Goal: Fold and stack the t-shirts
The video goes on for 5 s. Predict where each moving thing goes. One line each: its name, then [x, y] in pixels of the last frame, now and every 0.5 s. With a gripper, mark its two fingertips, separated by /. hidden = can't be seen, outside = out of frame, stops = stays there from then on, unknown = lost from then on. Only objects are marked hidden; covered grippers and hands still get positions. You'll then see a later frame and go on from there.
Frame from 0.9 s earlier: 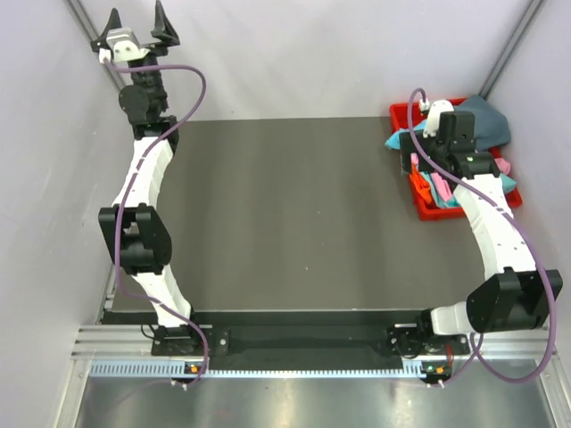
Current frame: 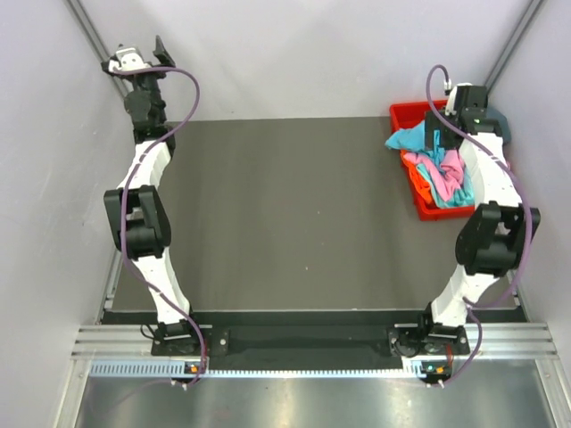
pink t-shirt: [449, 173] [449, 173] [449, 173] [449, 173] [404, 152] [346, 125] [303, 190] [291, 218] stops
robot's left gripper: [122, 44]/[156, 36] [148, 44]/[182, 38] [165, 44]/[198, 40] [174, 47]/[207, 43] outside [149, 16]/[188, 11] [149, 42]/[187, 38] [174, 96]/[207, 93] [170, 138]/[198, 133] [175, 154]/[201, 149] [175, 102]/[209, 100]
robot's right gripper: [431, 146]/[466, 143] [423, 150]/[454, 147] [425, 164]/[446, 163] [430, 164]/[430, 164] [455, 90]/[456, 89] [357, 60]/[358, 59] [356, 150]/[386, 135] [310, 194]/[327, 173] [285, 185]/[301, 162] [295, 185]/[315, 163] [355, 190]/[384, 182]

